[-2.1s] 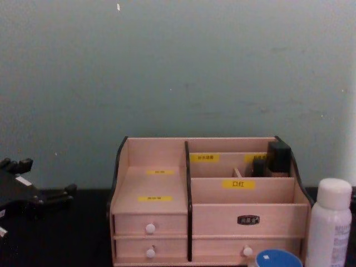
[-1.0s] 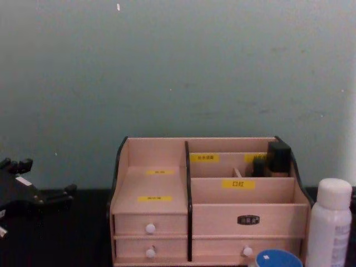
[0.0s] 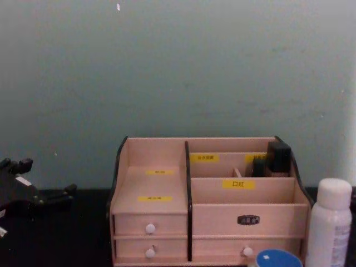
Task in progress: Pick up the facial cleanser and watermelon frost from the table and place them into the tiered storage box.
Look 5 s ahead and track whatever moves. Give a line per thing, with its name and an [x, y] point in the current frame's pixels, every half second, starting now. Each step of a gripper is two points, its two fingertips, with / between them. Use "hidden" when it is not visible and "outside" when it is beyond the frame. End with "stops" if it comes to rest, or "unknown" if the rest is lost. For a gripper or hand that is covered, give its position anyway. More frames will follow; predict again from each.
robot's right gripper: [347, 193]/outside [347, 193]/outside [350, 195]/outside outside outside outside [338, 240]/outside [321, 247]/outside [311, 240]/[350, 218] [303, 227]/[341, 206] [303, 227]/[340, 207]

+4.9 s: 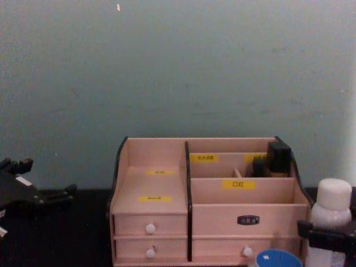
white spray bottle: [329, 239] [330, 238] [330, 239] [332, 209] [319, 158] [291, 132] [263, 121] [242, 118] [233, 122] [225, 128] [221, 143]
robot's right gripper: [303, 227]/[341, 207] [309, 223]/[334, 210] [310, 222]/[333, 210] [312, 197]/[334, 184] [300, 138]/[322, 126] [269, 113]/[290, 104] [244, 109]/[265, 102] [225, 106]/[245, 99] [218, 110]/[237, 104] [209, 117]/[228, 110] [205, 132]/[224, 125]

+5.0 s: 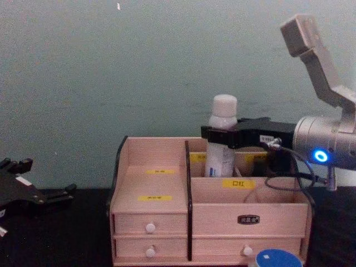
white spray bottle: [221, 143] [221, 154] [220, 157] [217, 161] stops
robot's right gripper: [205, 132]/[224, 125] [205, 144]/[224, 137] [205, 145]/[224, 138] [200, 147]/[230, 135] [203, 142]/[234, 130] [228, 153]/[260, 137] [250, 207]/[280, 183] [273, 254]/[302, 223] outside/[308, 250] outside/[308, 258] outside/[295, 252]

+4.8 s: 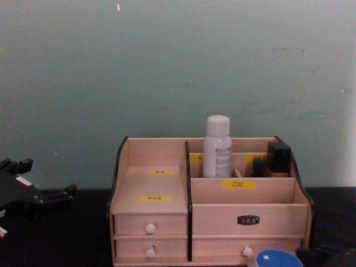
clear jar with blue lid: [276, 266] [276, 266] [276, 266] [276, 266] [277, 266] [270, 255] [252, 225] [234, 195] [210, 173] [179, 162] [159, 158]
robot's right gripper: outside/[300, 255] outside/[293, 250] outside/[289, 251] outside/[289, 253] outside/[284, 256] outside/[285, 254] [257, 244]/[278, 222] [231, 194]/[252, 175] [190, 158]/[212, 143] [157, 146]/[178, 132] [143, 156]/[165, 144]

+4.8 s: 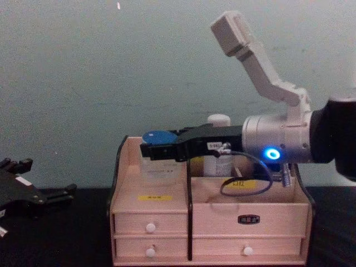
clear jar with blue lid: [160, 156] [158, 162] [156, 169] [154, 172] stops
robot's right gripper: [145, 150]/[167, 137] [142, 161]/[163, 149] [141, 163]/[162, 151] [137, 165]/[167, 148] [137, 165]/[167, 148] [148, 120]/[179, 107] [209, 80]/[243, 70] [296, 103]/[336, 96] [332, 160]/outside [330, 196]/outside [330, 197]/outside

